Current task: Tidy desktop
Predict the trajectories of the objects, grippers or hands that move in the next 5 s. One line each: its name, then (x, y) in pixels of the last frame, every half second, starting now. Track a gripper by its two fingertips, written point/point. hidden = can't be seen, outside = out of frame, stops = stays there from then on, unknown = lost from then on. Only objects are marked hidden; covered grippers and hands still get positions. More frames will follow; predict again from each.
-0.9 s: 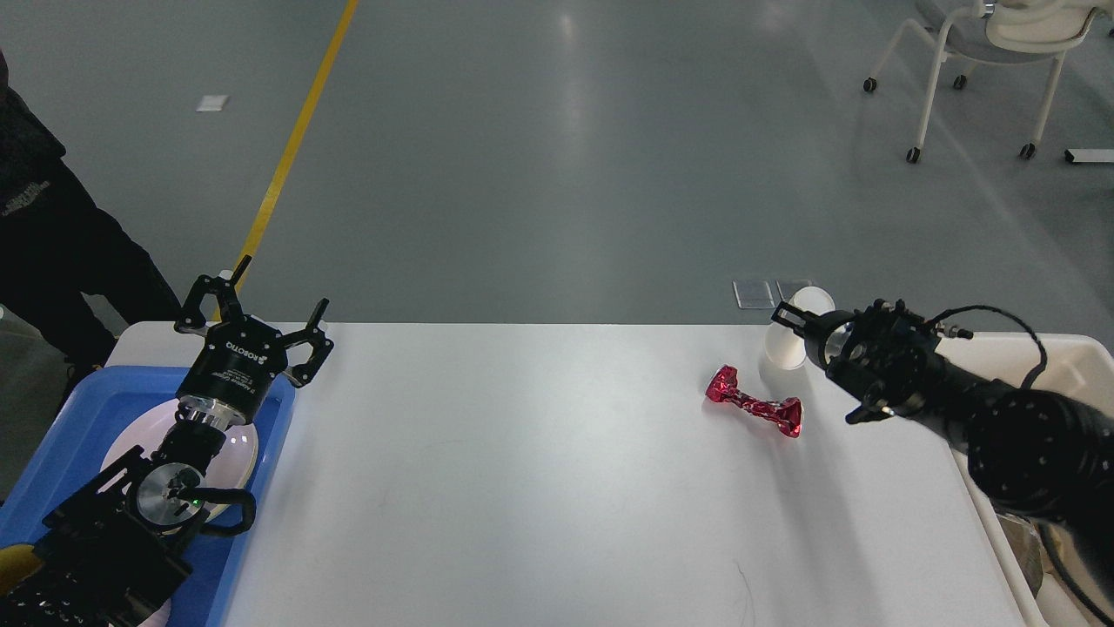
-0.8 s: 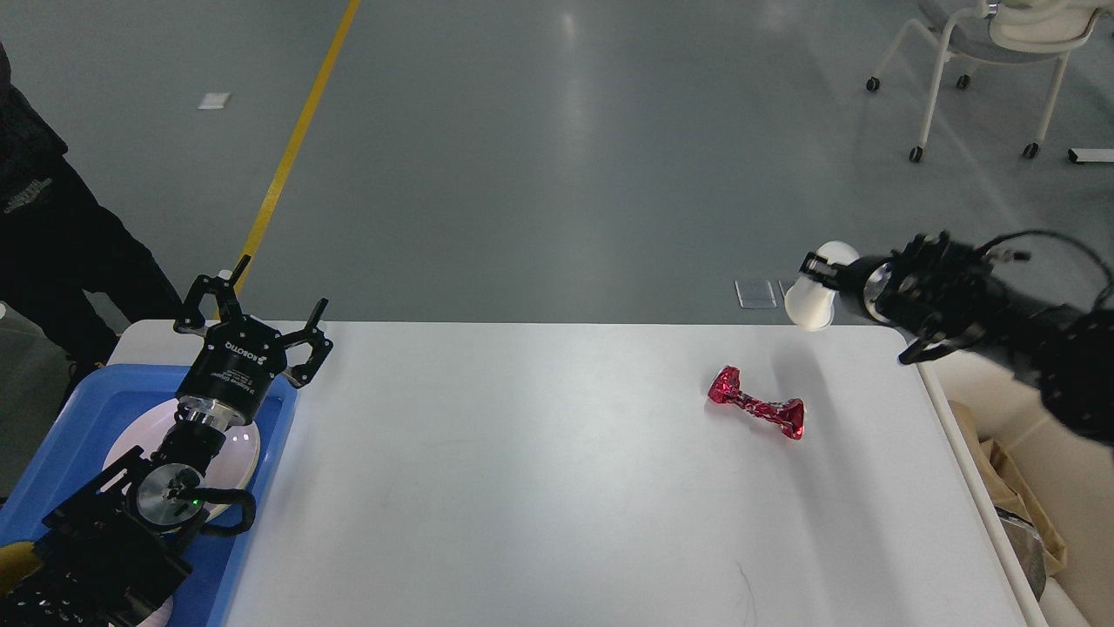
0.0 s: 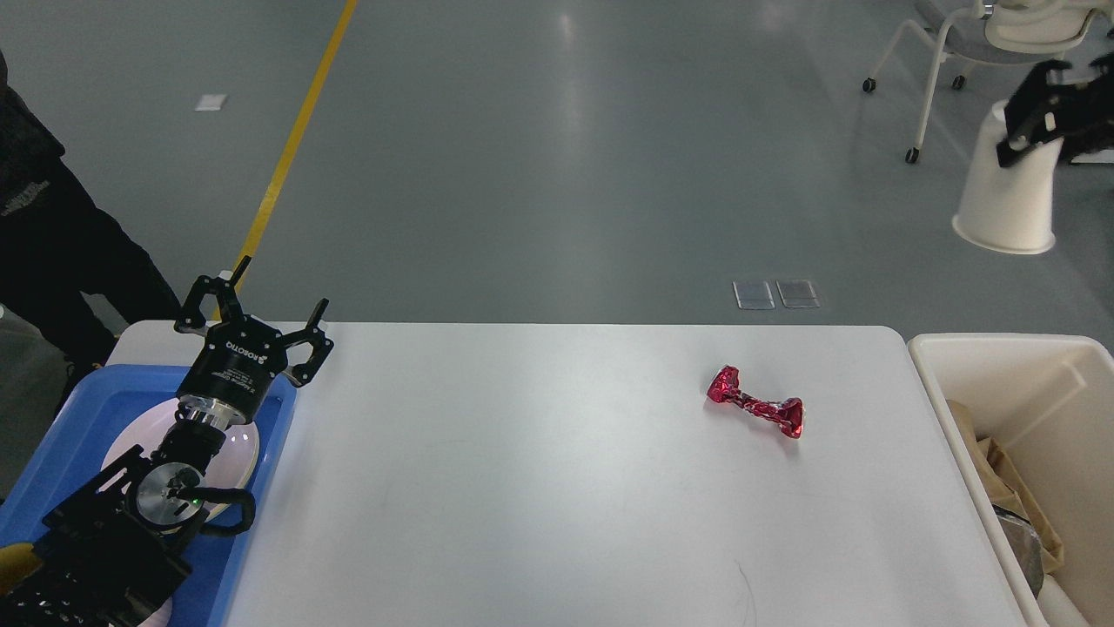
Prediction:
white paper cup: (1010, 181) (1051, 408) (1067, 500) hidden hidden hidden hidden hidden hidden hidden hidden
crushed red can: (754, 402) (754, 402) (753, 402) (750, 401) (751, 401) (750, 401) (753, 402) (755, 402) (756, 403) (762, 408) (835, 318)
robot's right gripper: (1030, 181)/(1030, 181) (1073, 452)/(1073, 452) (1034, 475)/outside (1065, 500)/outside (808, 92)/(907, 86) (747, 260)/(822, 248) (713, 388)/(765, 363) (723, 407)/(774, 384) (724, 411)/(761, 395) (750, 401)/(750, 401) (822, 318)/(822, 318)

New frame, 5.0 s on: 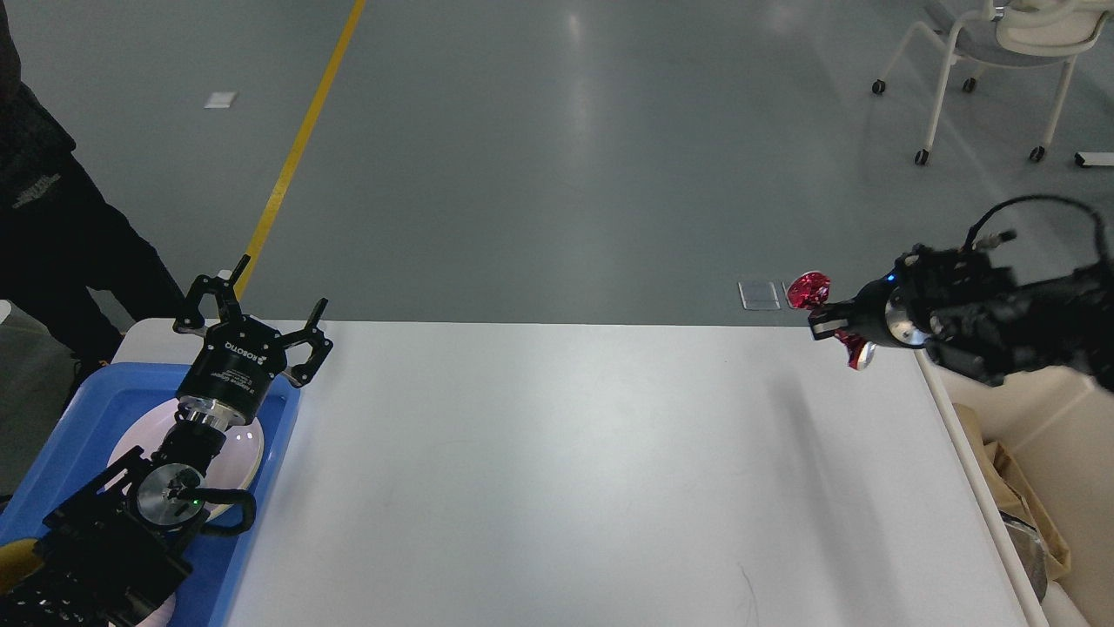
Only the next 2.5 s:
crushed red can: (832, 320) (1025, 123) (1056, 290) (1059, 498) (1055, 618) hidden
robot's right gripper: (819, 318)/(819, 318) (954, 118)/(954, 118) outside (1059, 493)/outside (1033, 280)/(1077, 331) unknown

